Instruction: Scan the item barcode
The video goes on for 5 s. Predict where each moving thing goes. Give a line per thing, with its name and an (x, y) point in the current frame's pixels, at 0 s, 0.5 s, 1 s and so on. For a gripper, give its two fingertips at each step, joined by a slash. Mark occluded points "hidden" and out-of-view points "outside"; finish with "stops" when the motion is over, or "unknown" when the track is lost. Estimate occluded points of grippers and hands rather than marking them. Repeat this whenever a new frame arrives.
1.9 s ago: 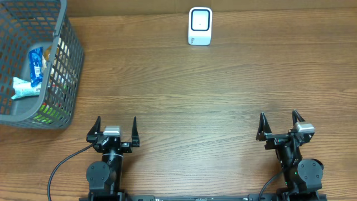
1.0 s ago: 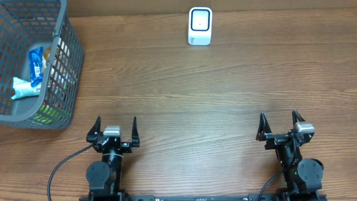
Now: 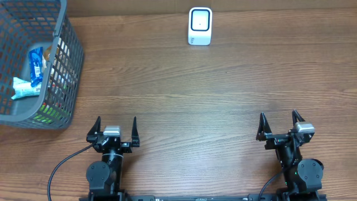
robot's left gripper: (103, 117)/(133, 118) (103, 117)/(133, 118) (103, 117)/(133, 118) (103, 117)/(133, 118) (103, 117)/(133, 118) (104, 116)/(134, 117) (98, 110)/(130, 110) (89, 79)/(124, 81) (89, 67)/(125, 72) (83, 30)/(122, 41) outside/(24, 26)
robot's right gripper: (261, 114)/(291, 111) (261, 114)/(291, 111) (261, 114)/(291, 111) (261, 114)/(291, 111) (261, 114)/(291, 111) (260, 115)/(290, 111) (258, 116)/(288, 109) (265, 117)/(298, 108) (253, 101)/(283, 90) (237, 82)/(262, 73) (235, 83)/(260, 74)

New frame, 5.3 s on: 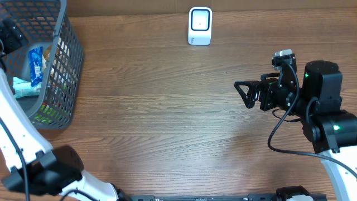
blue snack bar: (36, 66) (36, 66) (36, 66) (36, 66) hidden (56, 25) (122, 50) (142, 93) (143, 103) stops
robot's left gripper: outside/(17, 32) (21, 61)/(42, 51) (34, 71)/(52, 62) (44, 80)/(53, 75) (44, 70)/(45, 70) (53, 36)/(54, 35) (126, 75)/(127, 75) (138, 103)/(142, 103) (122, 70)/(138, 69) (14, 65)/(39, 52) (33, 96)/(50, 84)

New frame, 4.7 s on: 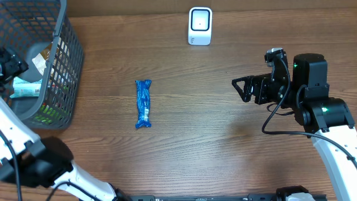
green snack bag: (51, 102) (51, 102) (51, 102) (37, 88) (28, 76) (84, 92) (104, 109) (125, 127) (129, 130) stops
robot's left gripper: (5, 81)/(26, 65) (39, 101)/(56, 89) (48, 110)/(66, 98) (59, 107)/(59, 107) (29, 73)/(29, 73) (70, 63)/(70, 63) (122, 79)/(122, 79) (49, 37)/(79, 29) outside/(4, 60) (22, 96)/(37, 79) (34, 98)/(49, 85)

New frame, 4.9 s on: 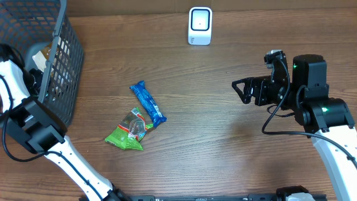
light teal packet: hidden hidden hidden hidden (119, 82) (124, 93) (131, 107) (129, 106) (125, 102) (121, 98) (120, 98)
robot's left gripper: (34, 100)/(49, 86) (40, 90)/(40, 89) (30, 58)/(31, 57) (73, 55)/(74, 54) (119, 84)/(120, 84) (128, 103)/(129, 103) (134, 116)/(137, 116) (124, 95)/(139, 94) (86, 39)/(111, 36) (26, 48)/(51, 37) (29, 49)/(52, 40)

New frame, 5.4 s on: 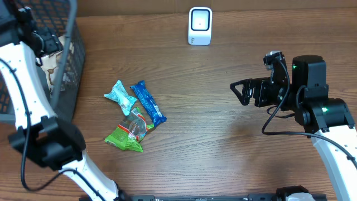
gray plastic basket: (39, 61) (44, 59) (46, 59) stops
beige and brown snack pouch: (57, 64) (69, 60) (71, 60) (69, 58) (58, 50) (54, 51) (65, 68) (65, 68) (65, 67) (49, 53) (41, 38)
robot's left gripper: (40, 52)/(60, 44) (57, 67)/(76, 59) (52, 54)/(73, 50) (73, 70)/(90, 69) (78, 70)/(78, 70) (29, 27)/(29, 27) (18, 23)/(36, 17) (48, 58)/(66, 52) (63, 78)/(81, 70) (69, 73)/(70, 73) (6, 21)/(7, 21)

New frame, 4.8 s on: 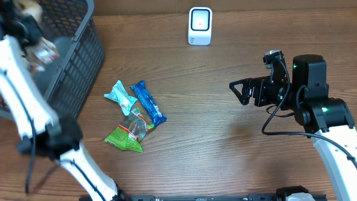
gray plastic basket: (47, 59) (47, 59) (47, 59) (47, 59) (47, 59) (47, 59) (47, 59) (47, 59) (46, 57) (44, 54) (36, 50)
beige and brown snack pouch: (32, 37) (61, 41) (141, 49) (160, 85) (154, 108) (156, 109) (174, 108) stops
robot's left gripper: (30, 34)/(31, 34) (66, 31)/(67, 31) (146, 56)/(147, 56) (160, 88)/(161, 88) (151, 111)/(152, 112) (138, 93)/(157, 95) (83, 40)/(109, 46) (76, 38)/(93, 42) (108, 36)/(121, 42) (89, 29)/(105, 35) (73, 32)/(90, 36)

